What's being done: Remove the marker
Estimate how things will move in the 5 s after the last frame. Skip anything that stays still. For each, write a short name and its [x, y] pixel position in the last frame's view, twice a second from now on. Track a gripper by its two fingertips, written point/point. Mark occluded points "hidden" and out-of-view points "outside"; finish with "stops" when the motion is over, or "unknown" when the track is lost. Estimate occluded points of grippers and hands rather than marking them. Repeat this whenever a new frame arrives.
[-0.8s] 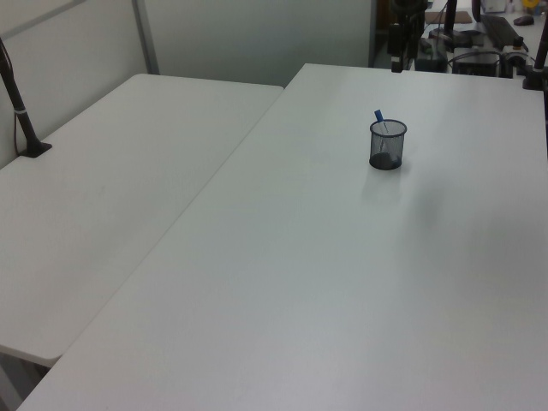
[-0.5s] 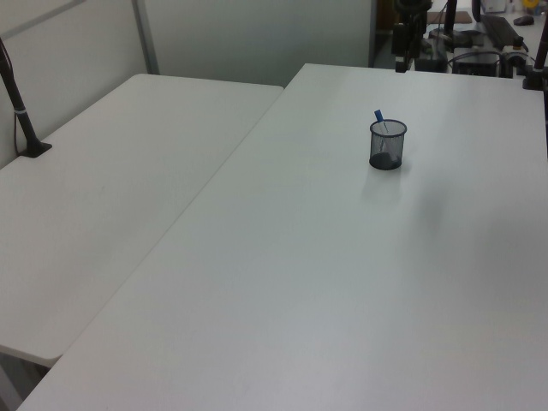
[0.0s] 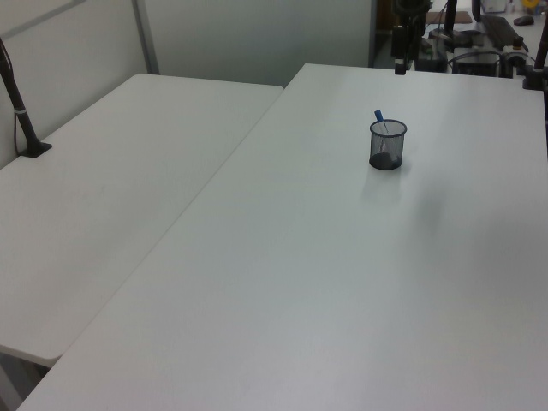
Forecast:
blue and white marker: [387, 136] [387, 136] [387, 136] [387, 136] [387, 136] [387, 136] [387, 137] [386, 137] [387, 137] [387, 133] [379, 102]
gripper: [413, 61]/[400, 75] [407, 59]/[394, 72] [396, 72]/[383, 85] [396, 85]/[381, 96] [388, 101]/[374, 110] [379, 110]/[368, 115] [376, 111]/[370, 115] [379, 110]/[368, 115] [381, 116]/[372, 122] [379, 119]/[375, 121] [373, 84]/[368, 86]

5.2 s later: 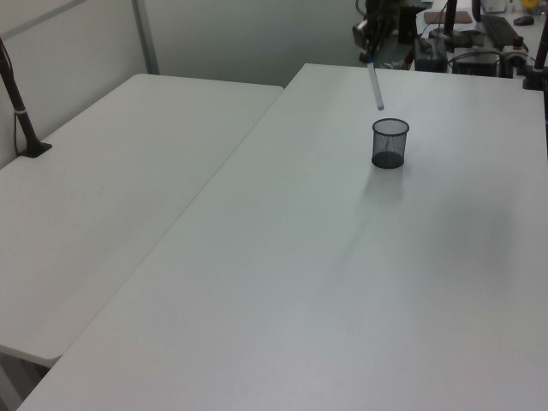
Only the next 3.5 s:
blue and white marker: [375, 82] [373, 114] [385, 194] [397, 212] [402, 215] stops
gripper: [368, 60]/[363, 62] [360, 95]/[356, 97] [364, 181]/[362, 185] [377, 205]/[374, 211] [375, 205]/[371, 215] [378, 121]/[366, 138] [407, 64]/[393, 77] [411, 56]/[397, 68]

